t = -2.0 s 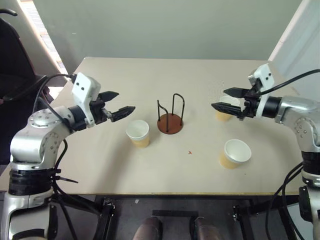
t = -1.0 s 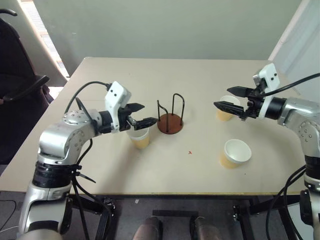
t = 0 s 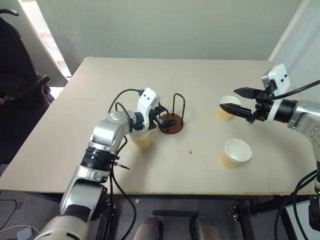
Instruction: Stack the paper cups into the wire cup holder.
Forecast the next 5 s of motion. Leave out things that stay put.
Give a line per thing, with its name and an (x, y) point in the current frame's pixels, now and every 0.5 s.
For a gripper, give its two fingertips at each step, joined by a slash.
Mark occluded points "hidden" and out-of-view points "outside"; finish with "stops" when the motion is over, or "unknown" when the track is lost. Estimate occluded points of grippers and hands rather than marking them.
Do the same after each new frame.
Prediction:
wire cup holder with brown base: (170, 116) (174, 114) (178, 113) (193, 129) (196, 138) stops
yellow and white paper cup: (229, 108) (229, 108) (229, 108) (229, 108) (229, 108) (229, 108) (229, 108) (229, 108) (229, 108) (230, 108) (229, 95)
left gripper: (166, 109)/(177, 121) (172, 108)/(179, 116) (177, 108)/(180, 111) (191, 125)/(193, 127) (195, 137)/(197, 143) (190, 137)/(192, 150) (180, 127)/(183, 145) (170, 112)/(174, 131) (161, 104)/(166, 122) (161, 104)/(167, 121) (163, 107)/(167, 125)
right gripper: (234, 91)/(219, 105) (235, 95)/(221, 110) (237, 100)/(223, 114) (251, 103)/(239, 122) (253, 105)/(241, 124) (251, 97)/(238, 116) (245, 79)/(232, 98) (229, 89)/(220, 108) (229, 100)/(223, 117) (226, 107)/(222, 115) (228, 97)/(225, 103)

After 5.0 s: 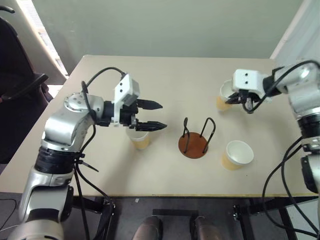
yellow and white paper cup: (229, 95) (208, 93) (205, 107) (201, 121) (194, 132) stops
yellow and white paper cup: (138, 134) (138, 134) (138, 134) (138, 134) (138, 134) (138, 134) (137, 135) (137, 130) (145, 113) (175, 94) (193, 99)
left gripper: (163, 107)/(167, 125) (162, 107)/(166, 125) (162, 107)/(166, 125) (162, 107)/(166, 125) (155, 114)/(159, 131) (138, 130)/(142, 145) (138, 133)/(142, 146) (140, 136)/(142, 141) (147, 121)/(149, 125) (172, 97)/(178, 107) (190, 100)/(195, 112)
right gripper: (228, 97)/(225, 103) (211, 99)/(207, 106) (207, 114)/(205, 120) (202, 118)/(205, 130) (195, 109)/(202, 132) (197, 96)/(197, 121) (197, 96)/(197, 121) (205, 100)/(205, 125) (214, 98)/(213, 121) (231, 105)/(229, 127) (242, 101)/(237, 124)

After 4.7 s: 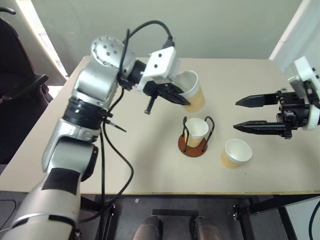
yellow and white paper cup: (188, 91) (196, 104) (201, 116) (202, 125) (202, 130) (202, 130) (202, 130) (202, 130) (200, 131) (198, 131) (198, 131)
yellow and white paper cup: (236, 154) (239, 155) (242, 156) (242, 156) (242, 156) (242, 156) (242, 156) (244, 152) (230, 132) (206, 108) (204, 114)
left gripper: (185, 93)/(190, 104) (193, 105)/(198, 116) (200, 117)/(201, 127) (208, 115)/(201, 131) (198, 102)/(189, 127) (167, 99)/(164, 124) (157, 99)/(156, 124) (154, 99)/(154, 124) (156, 98)/(156, 123) (160, 97)/(159, 122) (161, 97)/(160, 122)
right gripper: (235, 104)/(233, 127) (246, 99)/(240, 122) (253, 99)/(245, 122) (254, 101)/(245, 124) (247, 115)/(237, 138) (238, 141)/(230, 163) (237, 149)/(231, 171) (238, 152)/(234, 166) (229, 137)/(226, 143) (208, 115)/(205, 122) (205, 120)/(204, 127)

